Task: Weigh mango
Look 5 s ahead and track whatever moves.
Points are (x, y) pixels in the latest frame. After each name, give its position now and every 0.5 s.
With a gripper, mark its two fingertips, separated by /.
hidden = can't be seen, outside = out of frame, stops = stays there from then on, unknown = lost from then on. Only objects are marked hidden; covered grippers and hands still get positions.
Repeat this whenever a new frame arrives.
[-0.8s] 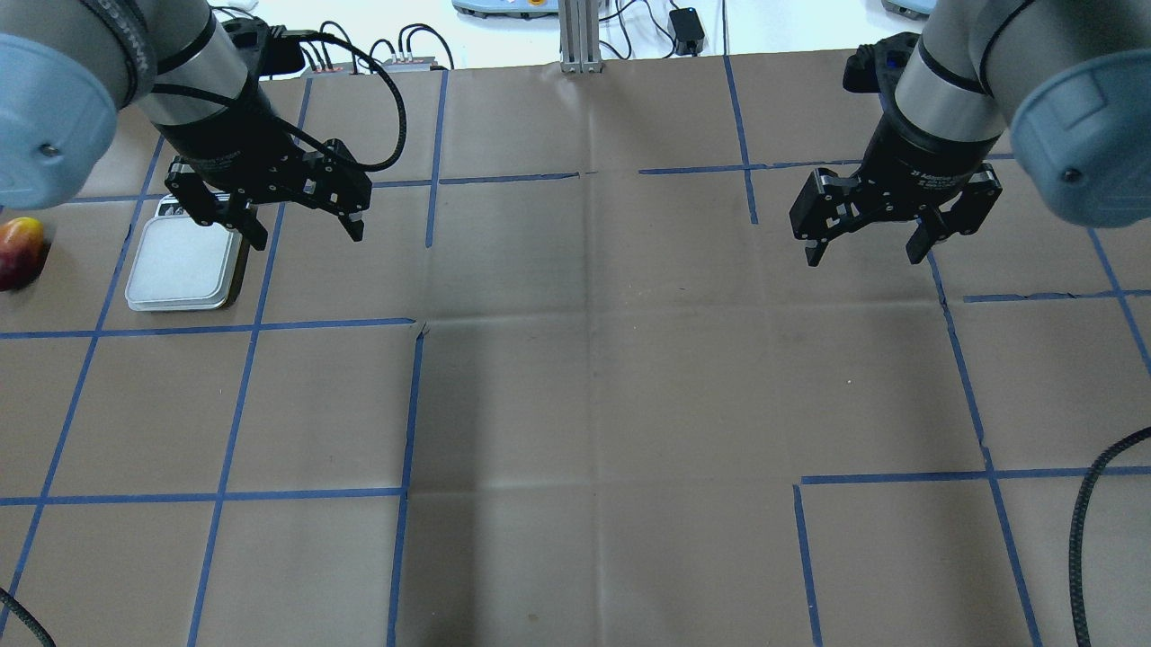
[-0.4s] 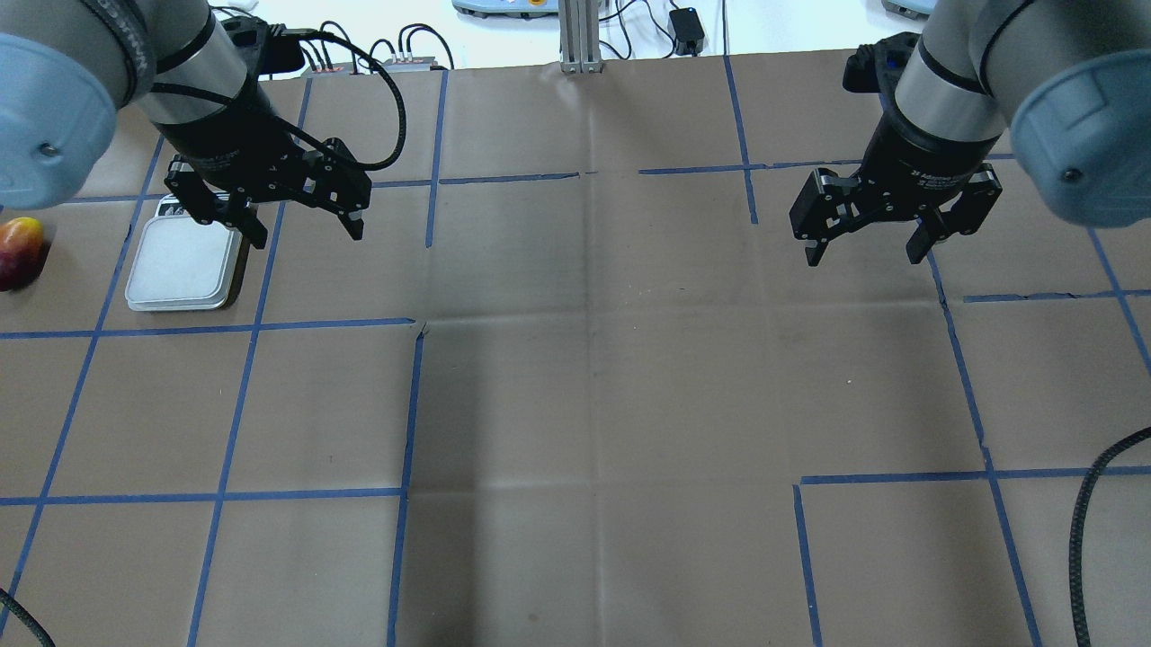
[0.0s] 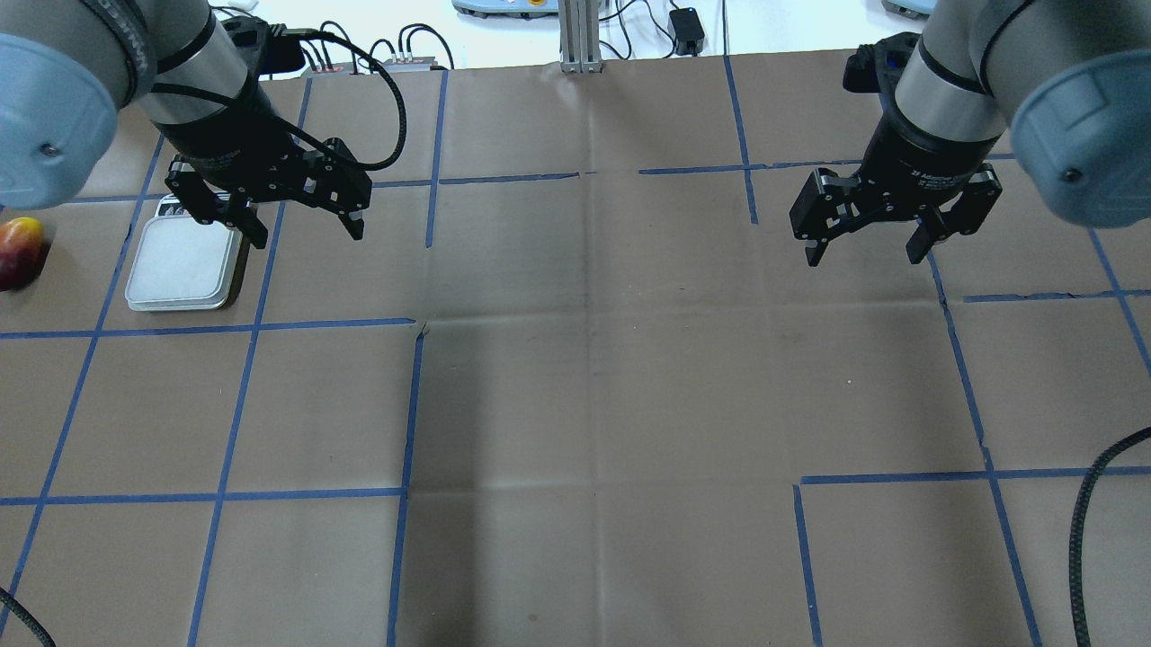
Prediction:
red and yellow mango: (16, 253) (16, 253) (16, 253) (16, 253) (16, 253) (16, 253) (16, 253) (16, 253) (14, 252) (72, 231) (132, 226)
robot's left gripper: (268, 241)/(355, 233) (265, 240)/(352, 232) (202, 234)/(286, 225) (81, 226)/(152, 227) outside/(42, 227) outside/(15, 223) outside/(17, 235) outside/(33, 244) outside/(31, 248) (35, 222)/(69, 219) (129, 230)/(163, 227)

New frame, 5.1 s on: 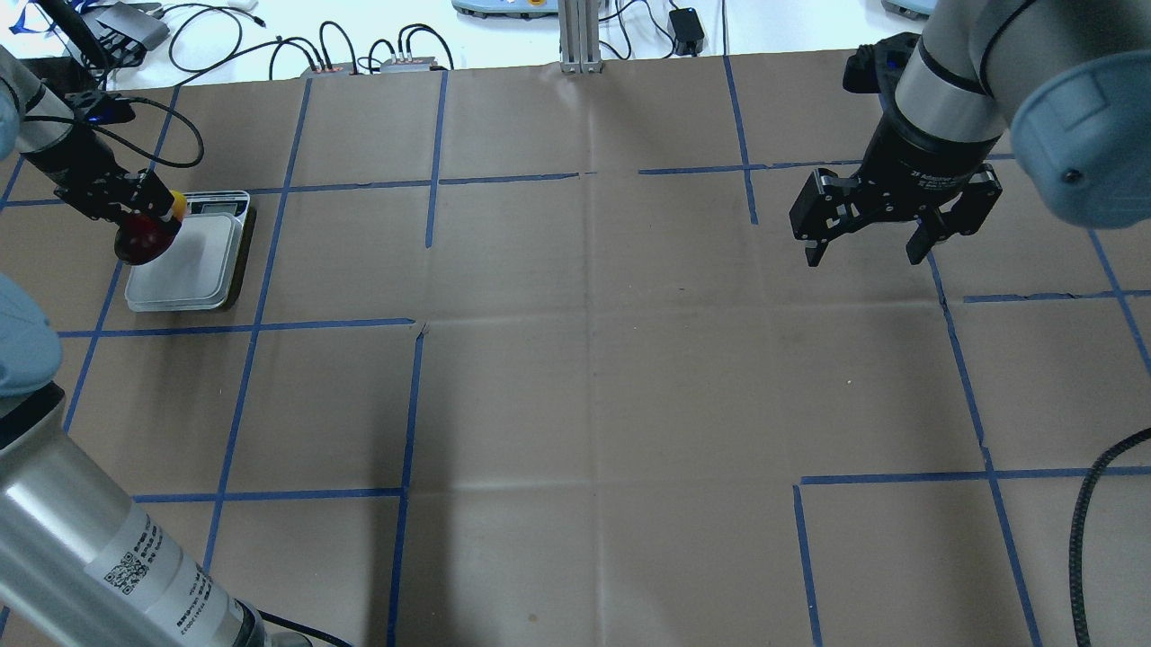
robot's left gripper: (138, 231)/(172, 228) (149, 233)/(183, 231) (145, 231)/(186, 229) (119, 213)/(173, 211) (113, 149)/(183, 145) (243, 167)/(325, 164) (261, 203)/(346, 200) stops

